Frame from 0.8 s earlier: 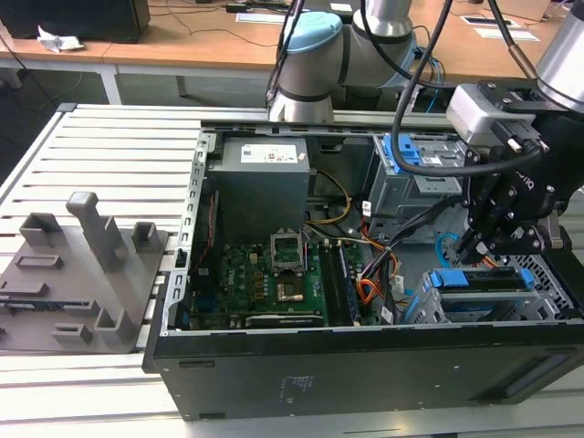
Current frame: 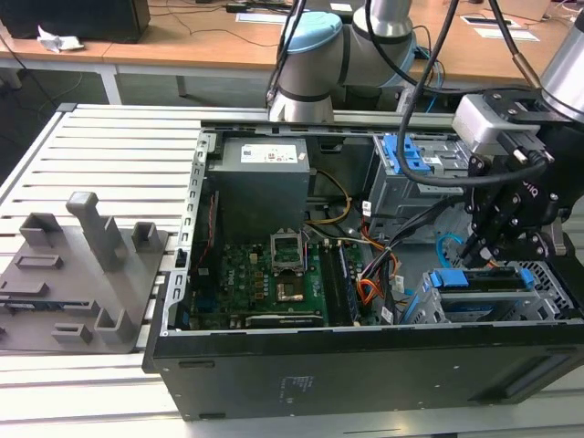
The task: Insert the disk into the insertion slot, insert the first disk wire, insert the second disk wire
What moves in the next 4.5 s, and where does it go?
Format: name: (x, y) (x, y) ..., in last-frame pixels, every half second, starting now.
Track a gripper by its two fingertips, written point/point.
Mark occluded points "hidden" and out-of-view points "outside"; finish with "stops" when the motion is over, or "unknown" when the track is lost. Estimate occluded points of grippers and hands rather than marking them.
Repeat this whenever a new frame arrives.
gripper: (467, 258)/(469, 263) (472, 262)/(475, 266) (477, 264)/(479, 269) (478, 267)/(480, 271) (478, 269)/(481, 274) (478, 269)/(482, 275) (488, 252)/(495, 263) (493, 245)/(500, 256) (497, 250)/(497, 250) (496, 250)/(497, 250)

